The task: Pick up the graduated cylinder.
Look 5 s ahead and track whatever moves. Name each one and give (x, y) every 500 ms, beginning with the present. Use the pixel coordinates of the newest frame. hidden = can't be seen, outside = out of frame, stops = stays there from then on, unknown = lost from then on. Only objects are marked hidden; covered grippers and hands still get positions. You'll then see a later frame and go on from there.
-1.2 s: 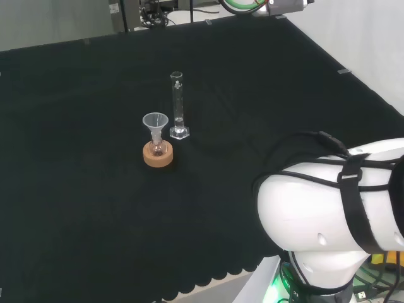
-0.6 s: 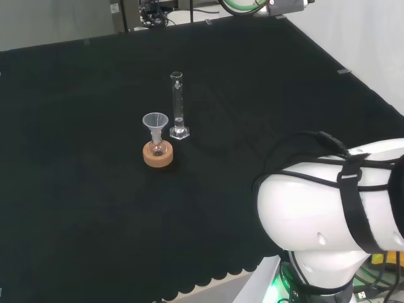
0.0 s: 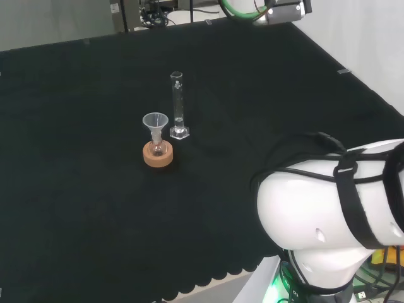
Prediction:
robot's hand: outside outside (208, 29) (199, 63) (203, 41) (206, 38) (199, 71) (195, 93) (190, 102) (184, 98) (177, 98)

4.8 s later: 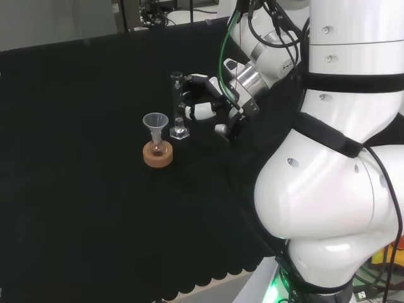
glass graduated cylinder: (179, 106) (179, 106) (179, 106) (179, 106) (179, 106) (178, 106) (176, 106) (176, 106) (175, 98) (179, 88) (186, 85)
robot's hand: (182, 100) (175, 97) (175, 100) (175, 101) (173, 102) (173, 102) (173, 102) (171, 104) (172, 100) (174, 88) (181, 85)

